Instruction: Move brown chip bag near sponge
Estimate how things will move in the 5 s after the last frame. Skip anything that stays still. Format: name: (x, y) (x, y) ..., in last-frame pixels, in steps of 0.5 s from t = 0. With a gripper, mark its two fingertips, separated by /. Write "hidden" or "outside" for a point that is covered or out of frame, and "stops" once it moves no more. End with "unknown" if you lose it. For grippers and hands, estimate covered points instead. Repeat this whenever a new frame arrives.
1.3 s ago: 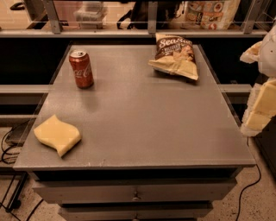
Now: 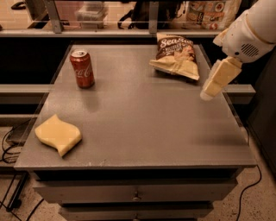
brown chip bag: (175, 57) (175, 57) (175, 57) (175, 57) (175, 57) (175, 57) (175, 57) (174, 56) (173, 53) (170, 50) (168, 47)
robot gripper: (204, 98)/(215, 41) (196, 90)/(209, 40) (188, 82)/(204, 38) (183, 83)/(200, 44) (179, 81)/(193, 50) (179, 79)/(191, 53) (178, 76)/(185, 58) (180, 69)/(184, 60) (179, 61)/(182, 54) (178, 52)/(180, 46) (176, 43)/(179, 37)

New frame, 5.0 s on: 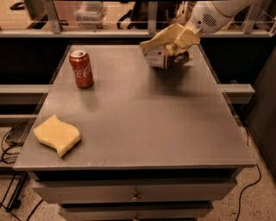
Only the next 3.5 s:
brown chip bag: (168, 47) (156, 54) (138, 67) (134, 71) (121, 85) (109, 101) (108, 112) (107, 120)
robot gripper: (176, 43)/(179, 37) (165, 50)/(168, 43) (147, 63)/(150, 56) (144, 67)/(146, 59) (133, 81)/(135, 73) (122, 101)/(124, 91) (124, 119)/(125, 107) (127, 137)/(128, 117)

